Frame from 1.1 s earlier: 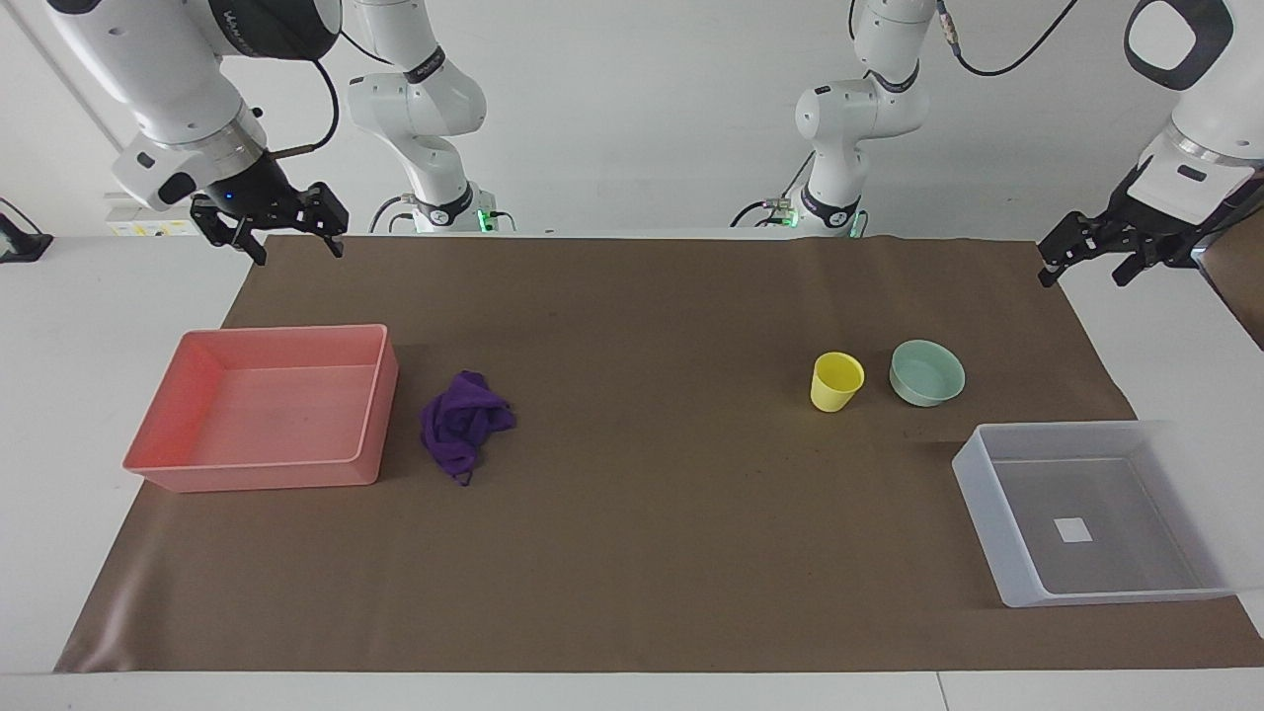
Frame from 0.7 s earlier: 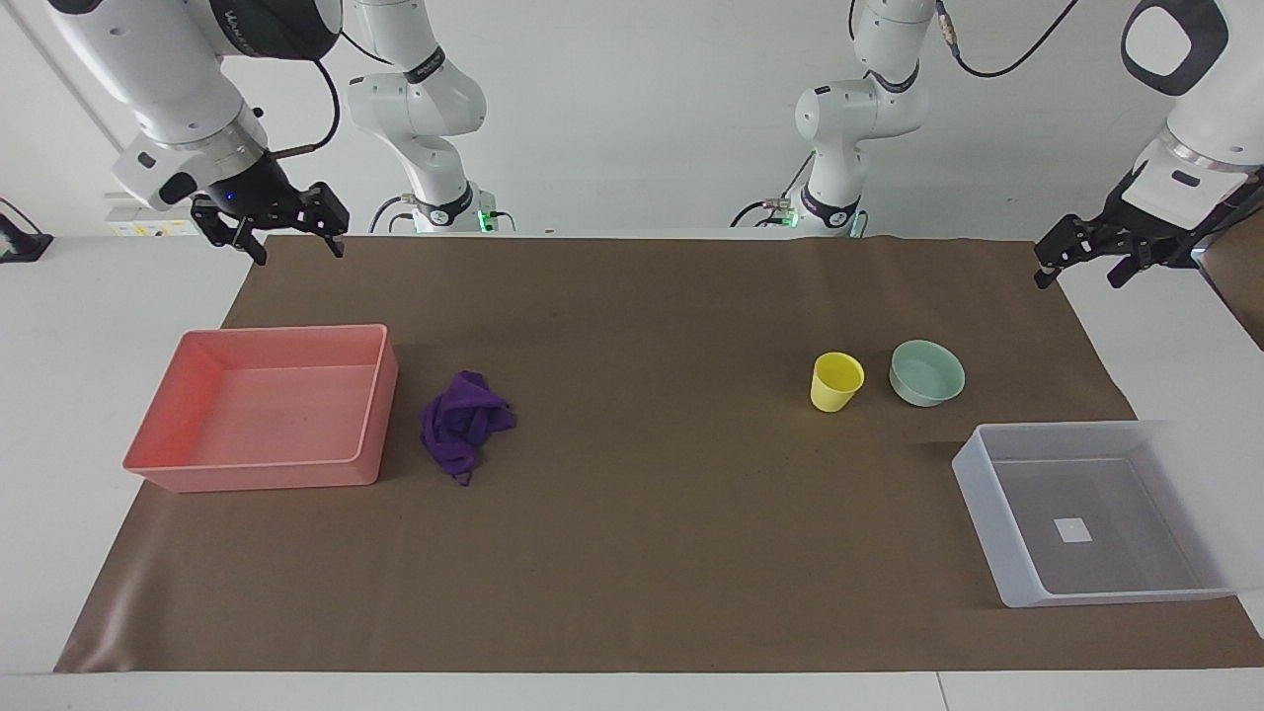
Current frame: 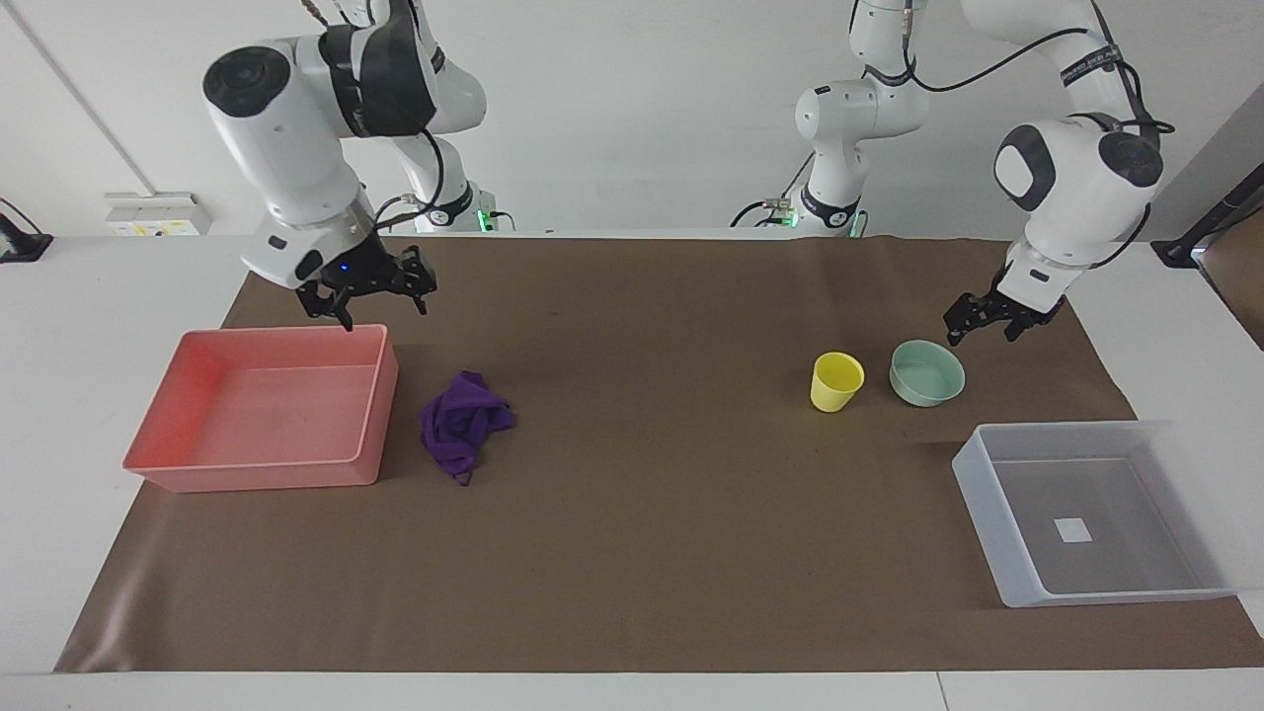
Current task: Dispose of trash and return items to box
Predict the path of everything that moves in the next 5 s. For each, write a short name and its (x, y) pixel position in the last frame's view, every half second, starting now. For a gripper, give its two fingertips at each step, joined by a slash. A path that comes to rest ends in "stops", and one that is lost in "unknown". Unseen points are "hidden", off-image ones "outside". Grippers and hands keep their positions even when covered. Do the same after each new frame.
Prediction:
purple cloth: (464, 423) (464, 423) (464, 425) (459, 426) (405, 388) (298, 348) (249, 345) (267, 360) (275, 379) stops
pale green bowl: (926, 373) (927, 373) (932, 369) (988, 336) (1049, 426) (1060, 485) (1065, 515) (1067, 525) stops
robot's left gripper: (952, 344)/(1005, 339) (940, 369)/(983, 362) (954, 371)/(957, 370) (1015, 326)/(1017, 326) (1081, 433)/(1082, 433) (1081, 477)/(1083, 476) (1085, 512)/(1086, 511) (1085, 525)/(1110, 514) (1016, 385)/(1068, 372) (859, 384)/(906, 375) (839, 383)/(880, 375)
robot's right gripper: (356, 329)/(423, 314) (408, 402)/(466, 386) (439, 422)/(484, 408) (456, 412)/(463, 410) (404, 364)/(412, 362) (271, 330)/(280, 328) (235, 332)/(242, 331) (233, 340)/(266, 335) (218, 336)/(284, 325) (294, 311)/(362, 304) (273, 239)/(346, 234)

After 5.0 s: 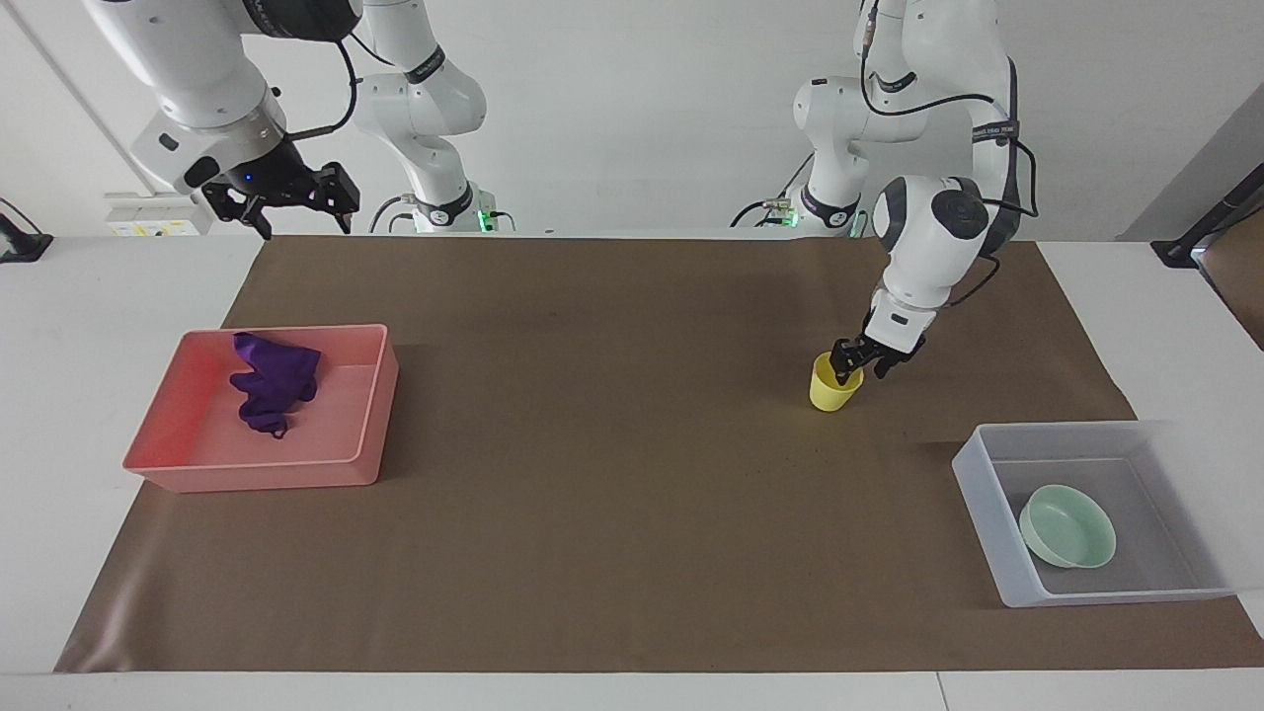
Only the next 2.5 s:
yellow cup: (835, 381) (879, 379) (1060, 439) (1093, 529) stops
robot's left gripper: (840, 383)/(878, 376) (900, 375)/(901, 375) (1132, 446)/(1133, 446) (1124, 519)/(1129, 515) (1101, 455)/(1140, 433) (984, 304)/(1043, 296)

